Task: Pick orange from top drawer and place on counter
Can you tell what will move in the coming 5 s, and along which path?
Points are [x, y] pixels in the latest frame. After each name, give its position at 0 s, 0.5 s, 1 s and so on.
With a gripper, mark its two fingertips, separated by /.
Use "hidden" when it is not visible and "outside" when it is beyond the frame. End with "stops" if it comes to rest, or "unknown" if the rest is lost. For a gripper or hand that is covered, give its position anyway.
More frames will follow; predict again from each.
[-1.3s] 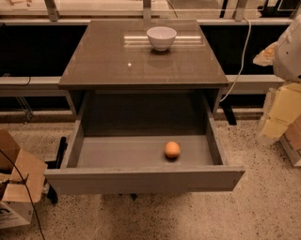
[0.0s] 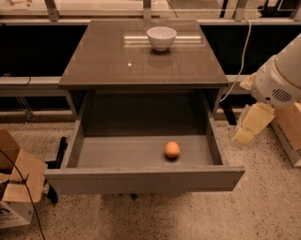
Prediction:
robot gripper: [238, 144]/[241, 85] [216, 147]/[226, 95] [192, 146]/[206, 105] [187, 149]/[203, 109] [177, 151]/[194, 113] [169, 152]/[186, 118] [164, 155]/[182, 125] [164, 156]/[181, 130] [166, 154]/[177, 135] [167, 152]/[173, 140] [166, 152]/[173, 140]

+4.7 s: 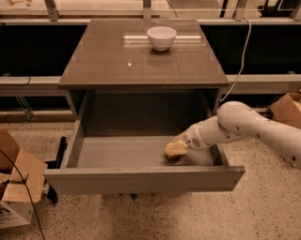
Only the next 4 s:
orange: [173, 150] [175, 144] [185, 123] [191, 98] [190, 72] [189, 71] [176, 64] [163, 58] [154, 56]
robot gripper: [166, 152]/[173, 141] [169, 146]/[175, 134] [178, 125]/[185, 111] [185, 101]/[191, 85] [183, 74]/[189, 59] [182, 73]/[189, 58] [169, 66]/[176, 52] [156, 60]/[164, 46] [148, 58]/[155, 45]

